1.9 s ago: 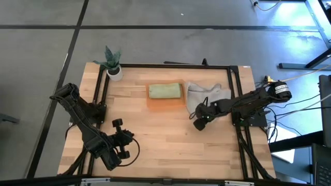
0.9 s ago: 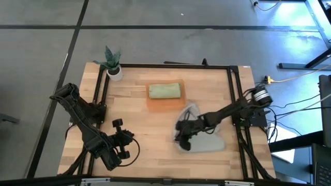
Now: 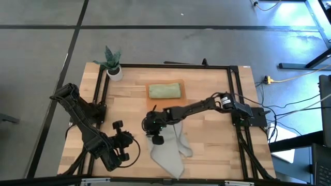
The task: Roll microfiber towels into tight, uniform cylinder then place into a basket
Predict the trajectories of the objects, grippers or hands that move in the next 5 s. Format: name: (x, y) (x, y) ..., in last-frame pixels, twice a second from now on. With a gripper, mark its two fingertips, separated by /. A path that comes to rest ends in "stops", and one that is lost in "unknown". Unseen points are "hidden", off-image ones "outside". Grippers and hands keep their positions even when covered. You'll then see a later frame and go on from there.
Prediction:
grey microfiber towel: (169, 144) (165, 143) (161, 141) stops
robot's left gripper: (133, 137)/(133, 137) (133, 138)/(133, 138) (133, 140)/(133, 140) (132, 141)/(132, 141) (133, 143)/(133, 143) (137, 138)/(138, 139) (142, 140)/(142, 142) (143, 138)/(143, 139) (144, 141)/(144, 143) stops
robot's right gripper: (147, 136)/(147, 135) (146, 135)/(145, 130) (147, 132)/(145, 127) (148, 133)/(146, 129) (162, 123)/(162, 117) (171, 126)/(171, 120) (170, 127)/(170, 122) (169, 128)/(169, 123) stops

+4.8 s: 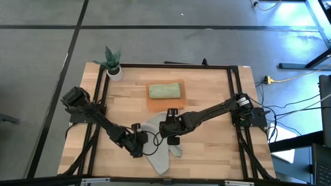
grey microfiber towel: (161, 141) (161, 140) (159, 139) (155, 135) (152, 132) (150, 132) stops
robot's left gripper: (145, 139)/(146, 142) (145, 139)/(145, 142) (144, 140)/(144, 140) (138, 132)/(138, 132) (132, 127)/(132, 127) (132, 126)/(132, 126) (133, 126)/(133, 126) (132, 126)/(132, 126) (132, 127)/(132, 127) (127, 127)/(128, 129) (133, 145)/(133, 148)
robot's right gripper: (167, 129)/(167, 123) (167, 129)/(167, 123) (166, 129)/(166, 124) (166, 136)/(165, 130) (165, 145)/(163, 140) (162, 155)/(158, 151) (160, 161)/(156, 158) (158, 158)/(155, 155) (158, 155)/(158, 155) (158, 151)/(158, 151) (158, 150)/(158, 150)

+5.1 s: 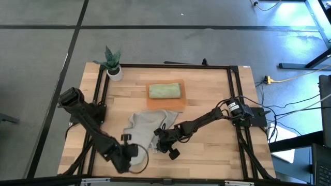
grey microfiber towel: (147, 132) (147, 132) (147, 132) (147, 132) (147, 132) (147, 131) (147, 130) (148, 127) (152, 123) (160, 118) (168, 113)
robot's left gripper: (133, 152)/(133, 155) (130, 166)/(130, 168) (131, 167)/(130, 170) (131, 165)/(130, 167) (129, 161)/(129, 162) (128, 161)/(128, 161) (125, 156)/(125, 156) (119, 141)/(119, 141) (127, 131)/(127, 131) (140, 120)/(140, 120) (147, 104)/(147, 104)
robot's right gripper: (158, 150)/(158, 150) (157, 149)/(157, 149) (157, 148)/(157, 148) (157, 148)/(157, 148) (157, 148)/(157, 148) (158, 148)/(158, 148) (159, 145)/(159, 145) (165, 131)/(165, 131) (171, 116)/(171, 115) (179, 109)/(179, 109) (187, 107)/(187, 106)

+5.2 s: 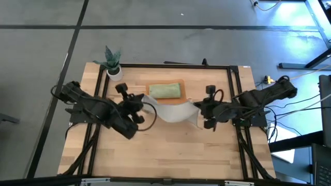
grey microfiber towel: (171, 111) (171, 112) (170, 105) (169, 98) (168, 99) (168, 113) (167, 126) (169, 132) (170, 134) stops
robot's left gripper: (144, 95)/(144, 95) (139, 100)/(139, 100) (132, 100)/(132, 100) (129, 81)/(129, 81) (129, 82)/(129, 82) (129, 109)/(129, 109) (129, 132)/(129, 132) (135, 150)/(135, 150) (137, 152)/(137, 152) (145, 142)/(145, 142) (146, 144)/(146, 146)
robot's right gripper: (193, 104)/(193, 104) (199, 107)/(199, 107) (206, 103)/(206, 103) (202, 91)/(202, 91) (199, 90)/(199, 90) (200, 107)/(200, 106) (200, 125)/(200, 125) (203, 138)/(202, 138) (205, 142)/(205, 142) (202, 135)/(202, 135) (202, 135)/(202, 135)

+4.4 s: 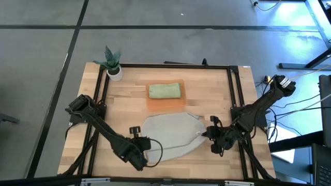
grey microfiber towel: (171, 136) (171, 136) (171, 136) (171, 136) (171, 136) (171, 136) (171, 136) (171, 134) (170, 130) (171, 127) (171, 126)
robot's left gripper: (143, 142)/(143, 142) (145, 142)/(146, 143) (144, 151)/(144, 153) (145, 150)/(145, 152) (146, 151)/(146, 152) (148, 150)/(147, 152) (147, 153)/(147, 153) (144, 148)/(144, 148) (136, 131)/(136, 131) (139, 120)/(139, 120) (138, 119)/(138, 119)
robot's right gripper: (202, 136)/(202, 135) (202, 135)/(202, 135) (202, 135)/(202, 135) (201, 136)/(201, 135) (201, 136)/(201, 135) (201, 136)/(201, 135) (201, 136)/(201, 135) (200, 133)/(200, 133) (196, 119)/(196, 118) (195, 110)/(195, 109) (195, 111)/(195, 111)

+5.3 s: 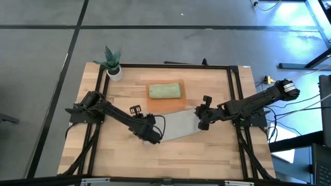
robot's left gripper: (139, 117)/(139, 118) (148, 122)/(148, 123) (149, 127)/(149, 129) (146, 133)/(146, 133) (151, 145)/(151, 146) (151, 144)/(151, 144) (148, 137)/(148, 137) (148, 138)/(148, 138) (147, 139)/(147, 139) (147, 138)/(147, 141) (144, 132)/(144, 134)
robot's right gripper: (194, 112)/(195, 110) (192, 128)/(191, 123) (194, 135)/(194, 130) (194, 128)/(195, 124) (193, 121)/(194, 116) (186, 124)/(187, 119) (179, 134)/(180, 128) (176, 137)/(176, 131) stops

